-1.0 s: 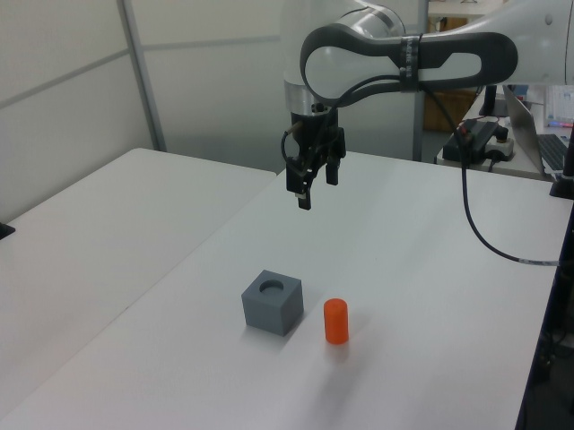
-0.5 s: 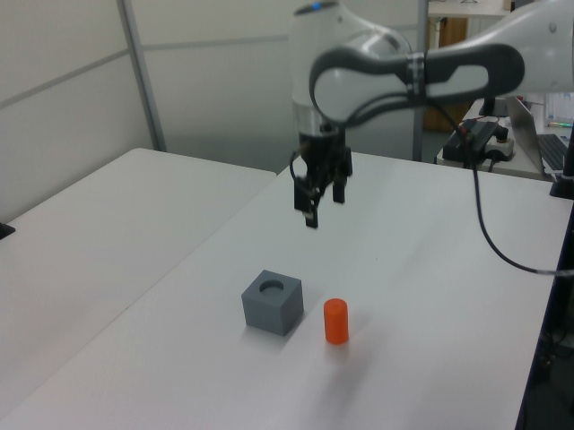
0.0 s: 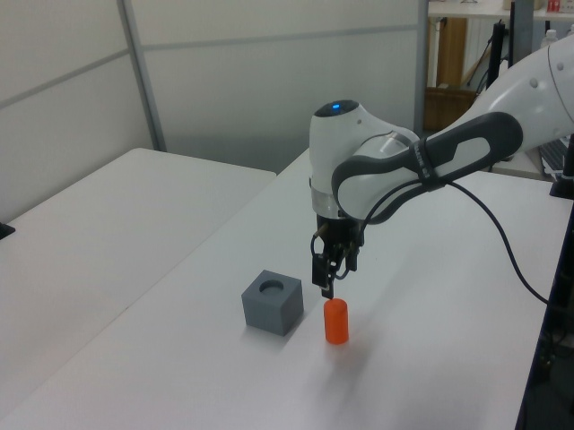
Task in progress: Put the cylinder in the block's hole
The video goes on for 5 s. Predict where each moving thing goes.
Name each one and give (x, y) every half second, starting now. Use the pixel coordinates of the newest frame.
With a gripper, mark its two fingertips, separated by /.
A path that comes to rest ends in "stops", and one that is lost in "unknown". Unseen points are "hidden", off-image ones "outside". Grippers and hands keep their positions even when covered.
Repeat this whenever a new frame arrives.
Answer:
orange cylinder: (336, 321) (336, 321) (336, 320) (332, 284) (300, 264) (277, 265) (272, 271) (271, 274) stops
gripper: (350, 270)/(328, 296) (350, 295)/(329, 322) (345, 308)/(333, 323) (343, 278)/(332, 293) (306, 245)/(294, 258) (282, 253)/(269, 265) (278, 261)/(266, 274) (280, 258)/(264, 275) (287, 221)/(263, 244) (325, 173)/(300, 196) (332, 180)/(308, 202)

